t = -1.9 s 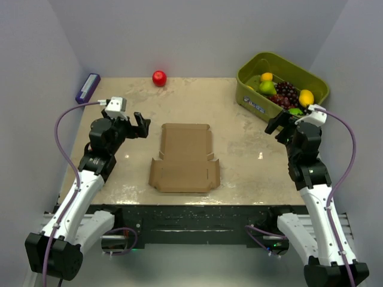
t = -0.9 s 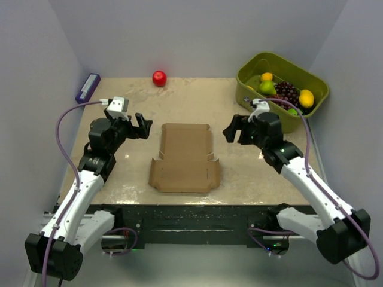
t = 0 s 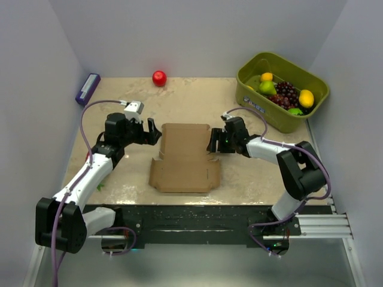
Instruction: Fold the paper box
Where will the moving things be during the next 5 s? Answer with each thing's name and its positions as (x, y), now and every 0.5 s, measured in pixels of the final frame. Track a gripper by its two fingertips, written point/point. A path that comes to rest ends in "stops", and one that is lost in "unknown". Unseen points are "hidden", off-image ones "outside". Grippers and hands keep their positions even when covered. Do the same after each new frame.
brown cardboard box: (185, 160) (185, 160) (185, 161) (191, 162) (197, 164) (197, 170) (195, 171) (195, 172) (198, 167) (186, 149) (183, 147)
robot's left gripper: (143, 130)/(161, 133) (144, 131)/(161, 134) (146, 131)/(162, 134) (155, 119)/(170, 128) (160, 109)/(170, 123) (171, 119)/(178, 132) (176, 127)/(180, 134) (179, 131)/(180, 132) (178, 129)/(178, 129) (159, 120)/(159, 120) (156, 119)/(156, 119)
robot's right gripper: (208, 148)/(220, 149) (209, 142)/(216, 143) (206, 143)/(206, 143) (204, 133)/(204, 133) (210, 133)/(210, 133) (205, 140)/(205, 140) (201, 140)/(201, 140) (200, 140)/(200, 140) (198, 142)/(205, 134) (218, 128)/(233, 123) (220, 144)/(235, 143)

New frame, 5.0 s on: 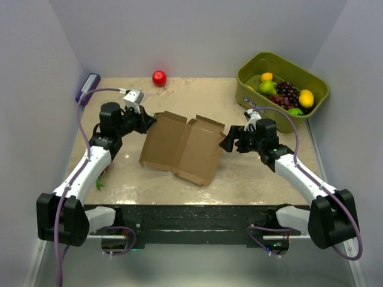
brown cardboard box: (183, 147) (182, 147) (182, 135) (184, 135) (184, 143) (183, 148) (191, 152) (192, 157) (193, 160) (194, 166) (192, 167)
robot's left gripper: (156, 119)/(156, 119) (155, 119)/(155, 119) (141, 112)/(156, 117) (150, 87)/(168, 106) (183, 95)/(192, 117) (189, 105)/(195, 119) (192, 116)/(192, 116) (177, 118)/(177, 118) (171, 126)/(171, 126) (176, 134)/(176, 134) (178, 136)/(178, 136)
robot's right gripper: (220, 144)/(235, 143) (214, 150)/(221, 151) (215, 135)/(215, 135) (216, 123)/(216, 123) (212, 133)/(213, 133) (211, 136)/(211, 136) (211, 135)/(217, 131) (226, 118)/(243, 119) (222, 126)/(235, 128) (221, 138)/(234, 131) (214, 145)/(218, 142)

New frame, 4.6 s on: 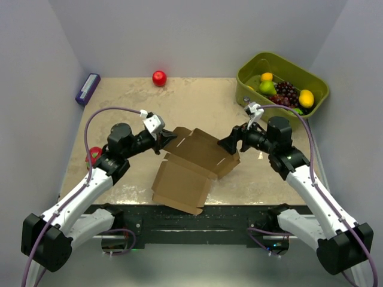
brown cardboard box: (194, 168) (192, 166) (190, 165) (188, 163) (188, 164) (187, 162) (187, 161) (188, 160) (184, 167) (184, 169) (191, 168)
robot's left gripper: (177, 135)/(177, 135) (177, 134)/(179, 137) (169, 115)/(182, 134) (190, 114)/(200, 132) (191, 116)/(196, 125) (194, 120)/(195, 121) (195, 120)/(195, 120) (188, 118)/(188, 118) (171, 128)/(171, 128) (169, 130)/(169, 130) (173, 129)/(173, 130)
robot's right gripper: (218, 142)/(230, 134) (215, 144)/(216, 143) (215, 143)/(215, 143) (214, 144)/(214, 144) (213, 145)/(214, 145) (213, 144)/(213, 144) (213, 144)/(213, 144) (212, 133)/(219, 129) (209, 124)/(222, 125) (194, 132)/(202, 141) (197, 128)/(203, 139)

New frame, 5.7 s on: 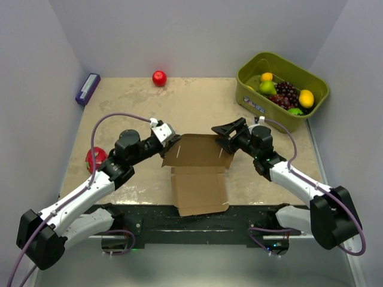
brown cardboard box: (198, 171) (202, 172) (202, 173) (202, 174) (201, 175) (193, 172) (188, 169) (188, 169) (191, 171) stops
robot's left gripper: (181, 136)/(181, 137) (179, 138)/(179, 138) (177, 143)/(177, 143) (177, 143)/(177, 143) (176, 144)/(176, 144) (177, 137)/(177, 137) (183, 129)/(183, 130) (187, 130)/(188, 130) (190, 137)/(197, 142) (165, 144)/(180, 152) (162, 146)/(174, 152)
robot's right gripper: (213, 128)/(216, 139) (214, 126)/(223, 135) (210, 140)/(222, 132) (206, 146)/(216, 132) (199, 143)/(204, 132) (201, 142)/(202, 142) (203, 142)/(203, 141) (206, 141)/(206, 141) (209, 143)/(209, 143) (207, 145)/(207, 145) (205, 147)/(205, 147)

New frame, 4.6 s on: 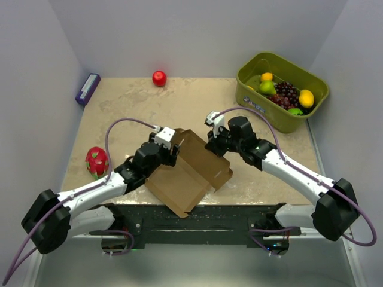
brown cardboard box: (189, 172) (189, 173) (189, 173) (192, 175) (194, 176) (194, 177) (194, 178) (194, 178) (194, 178) (190, 174) (186, 169)
robot's left gripper: (165, 143)/(178, 150) (161, 146)/(173, 151) (165, 150)/(171, 152) (172, 155)/(176, 157) (179, 162)/(183, 164) (170, 147)/(183, 153) (172, 137)/(184, 144) (176, 136)/(183, 141) (184, 138)/(184, 138) (177, 137)/(177, 137) (171, 130)/(171, 130)
robot's right gripper: (206, 146)/(206, 146) (205, 148)/(205, 147) (204, 148)/(205, 148) (204, 148)/(204, 148) (204, 148)/(204, 148) (204, 148)/(204, 147) (204, 148)/(204, 148) (204, 148)/(204, 148) (204, 148)/(204, 148) (204, 143)/(216, 133) (201, 130)/(210, 131)

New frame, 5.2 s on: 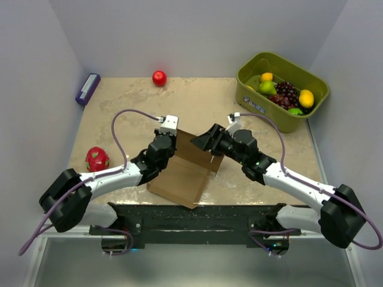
brown cardboard box: (186, 168) (187, 173) (185, 167) (186, 169) (189, 171) (194, 173) (197, 173) (201, 173) (204, 173) stops
robot's left gripper: (171, 130)/(171, 130) (167, 139)/(167, 139) (168, 132)/(168, 132) (167, 133)/(167, 133) (169, 140)/(169, 140) (168, 144)/(168, 144) (170, 145)/(170, 145) (174, 150)/(174, 150) (175, 151)/(176, 152) (164, 144)/(182, 155) (145, 146)/(163, 148)
robot's right gripper: (191, 139)/(201, 143) (192, 138)/(199, 146) (184, 140)/(190, 148) (193, 131)/(197, 142) (196, 132)/(199, 142) (194, 138)/(195, 141) (195, 138)/(196, 139) (199, 135)/(200, 142) (202, 141)/(202, 143) (203, 144)/(203, 144) (205, 145)/(205, 145)

